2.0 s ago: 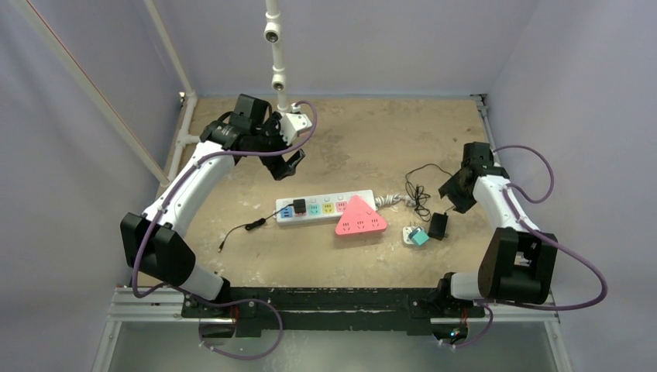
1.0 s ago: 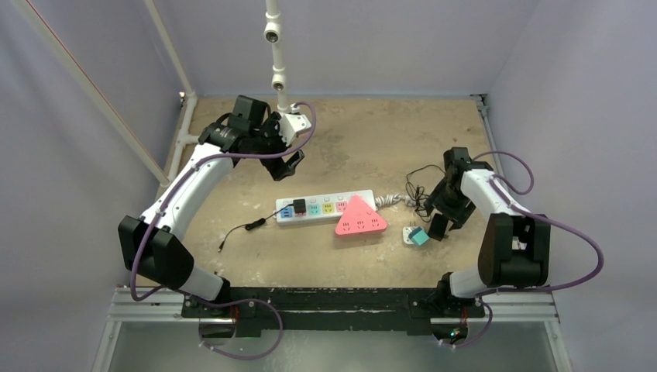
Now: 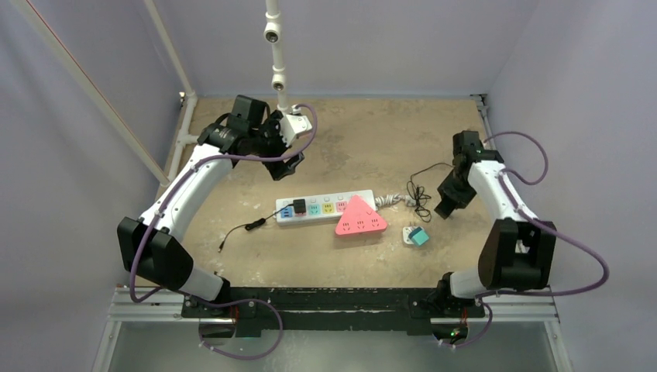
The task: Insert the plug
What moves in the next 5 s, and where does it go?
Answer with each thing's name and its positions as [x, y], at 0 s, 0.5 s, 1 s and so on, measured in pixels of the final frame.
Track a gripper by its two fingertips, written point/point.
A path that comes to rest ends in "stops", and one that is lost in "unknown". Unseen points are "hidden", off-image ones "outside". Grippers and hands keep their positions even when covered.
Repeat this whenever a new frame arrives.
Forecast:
large black power adapter: [446, 207] [374, 154] [312, 157] [292, 169] [296, 180] [300, 184] [302, 164] [306, 162] [312, 160] stops
robot's left gripper: [282, 145]/[295, 171] [275, 125]/[283, 162] [281, 160]/[277, 186] [290, 168]/[280, 187] [287, 155]/[280, 180] [283, 146]/[286, 183] [294, 148]/[301, 183] [312, 156]/[315, 191] [306, 153]/[310, 188] [312, 159]/[315, 189] [316, 159]/[317, 184]
robot's right gripper: [446, 199]/[456, 206] [371, 146]/[381, 151] [308, 151]/[318, 154] [287, 161]/[297, 163] [295, 182]/[304, 182] [302, 177]/[309, 178] [300, 162]/[306, 163] [301, 164]/[306, 166] [307, 165]/[312, 168] [307, 166]/[312, 168] [310, 163]/[317, 167]

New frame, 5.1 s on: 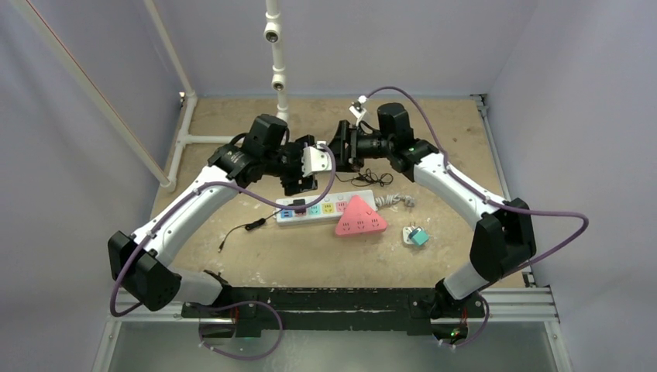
large black power adapter: [313, 162] [312, 173] [317, 184] [322, 192] stops
robot's left gripper: [312, 163]/[315, 188] [320, 165]/[321, 187] [328, 142]/[331, 164] [331, 186]/[332, 206] stops
robot's right gripper: [316, 162]/[326, 167] [350, 155]/[369, 161] [362, 171]/[382, 178] [362, 182]/[382, 190] [362, 183]/[382, 190] [362, 184]/[381, 191] stops

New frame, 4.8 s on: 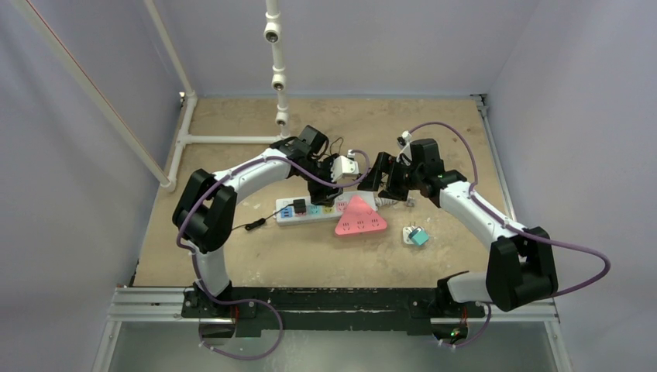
robot's left gripper: [332, 186]/[333, 205] [331, 189]/[333, 208] [332, 188]/[334, 207] [332, 187]/[332, 206] [330, 188]/[331, 207] [330, 190]/[330, 209] [329, 191]/[329, 211] [328, 189]/[329, 214] [316, 164]/[324, 191] [288, 158]/[301, 184] [285, 156]/[299, 181]
robot's right gripper: [359, 186]/[378, 194] [359, 186]/[377, 194] [359, 187]/[377, 195] [359, 188]/[377, 195] [359, 189]/[377, 196] [359, 189]/[377, 196] [359, 190]/[377, 197] [359, 183]/[376, 189] [345, 181]/[346, 181] [319, 193]/[319, 193] [320, 199]/[320, 199]

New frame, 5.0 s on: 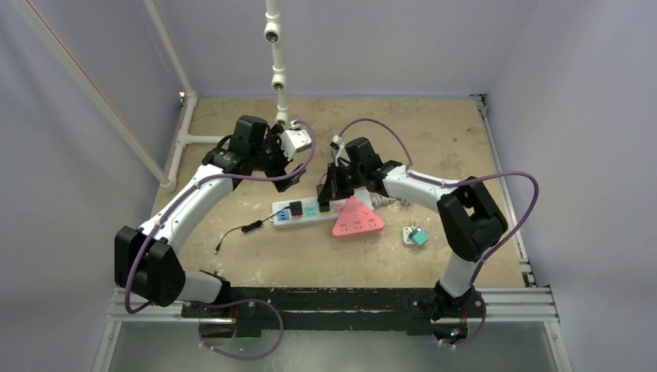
teal plug: [419, 236] [419, 236] [419, 236] [419, 236] [418, 236] [415, 229] [412, 220] [411, 215] [408, 214] [404, 215] [397, 193]
robot's left gripper: [285, 155]/[299, 181] [285, 154]/[299, 180] [289, 145]/[303, 172] [290, 147]/[304, 173] [291, 147]/[304, 173] [291, 147]/[304, 173] [293, 148]/[305, 174] [293, 146]/[305, 173] [294, 146]/[306, 173] [295, 145]/[306, 172] [298, 140]/[307, 171]
robot's right gripper: [320, 199]/[320, 199] [320, 194]/[333, 194] [376, 207]/[404, 216] [399, 228]/[426, 243] [402, 232]/[425, 249] [407, 231]/[412, 234] [395, 215]/[420, 228] [398, 211]/[424, 221] [400, 209]/[415, 214] [400, 212]/[410, 215] [390, 184]/[402, 187]

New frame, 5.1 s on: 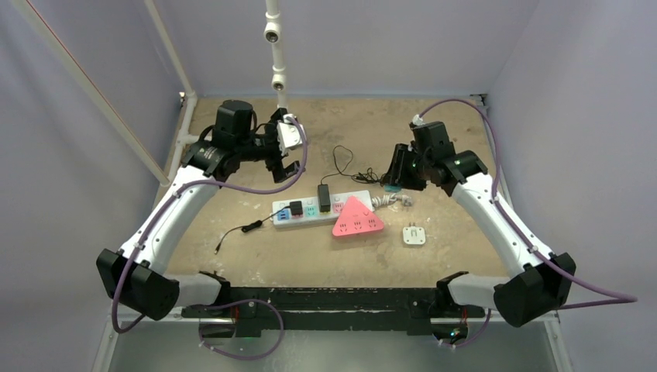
teal plug: [392, 186] [370, 178] [347, 170] [336, 172] [332, 175] [335, 170] [338, 165] [341, 164] [345, 164] [358, 169] [373, 174]
robot's left gripper: [297, 137]/[305, 169] [299, 135]/[304, 170] [325, 150]/[321, 186] [332, 157]/[327, 184] [329, 170]/[328, 179] [329, 168]/[331, 176] [336, 169]/[337, 175] [339, 165]/[339, 170] [326, 157]/[334, 181] [295, 185]/[301, 212] [296, 189]/[299, 214]
robot's right gripper: [385, 181]/[397, 183] [366, 173]/[376, 175] [340, 167]/[347, 168] [321, 174]/[326, 174] [318, 173]/[324, 171] [339, 159]/[351, 153] [340, 155]/[349, 142] [339, 157]/[342, 152] [346, 158]/[348, 156] [368, 163]/[373, 162] [372, 167]/[377, 166]

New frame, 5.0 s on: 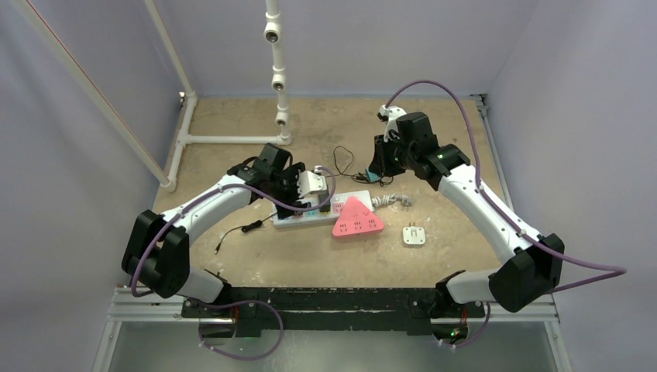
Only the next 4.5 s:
teal plug: [374, 175] [371, 180] [365, 190] [364, 188] [344, 172] [328, 165] [320, 163] [322, 163] [323, 163] [337, 169]
small black plug with cord: [296, 208] [294, 203] [294, 194] stops
robot's left gripper: [296, 190]/[300, 213] [298, 200]/[298, 208] [295, 190]/[295, 198] [294, 173]/[295, 201] [304, 154]/[309, 189] [312, 154]/[319, 188] [317, 153]/[322, 175] [322, 159]/[324, 173] [324, 160]/[327, 174] [322, 150]/[329, 184]
robot's right gripper: [372, 167]/[377, 166] [370, 168]/[375, 167] [362, 186]/[366, 184] [363, 193]/[367, 191] [345, 167]/[349, 165] [322, 157]/[325, 155] [320, 159]/[323, 157] [321, 160]/[324, 158] [320, 165]/[325, 161] [328, 171]/[332, 168]

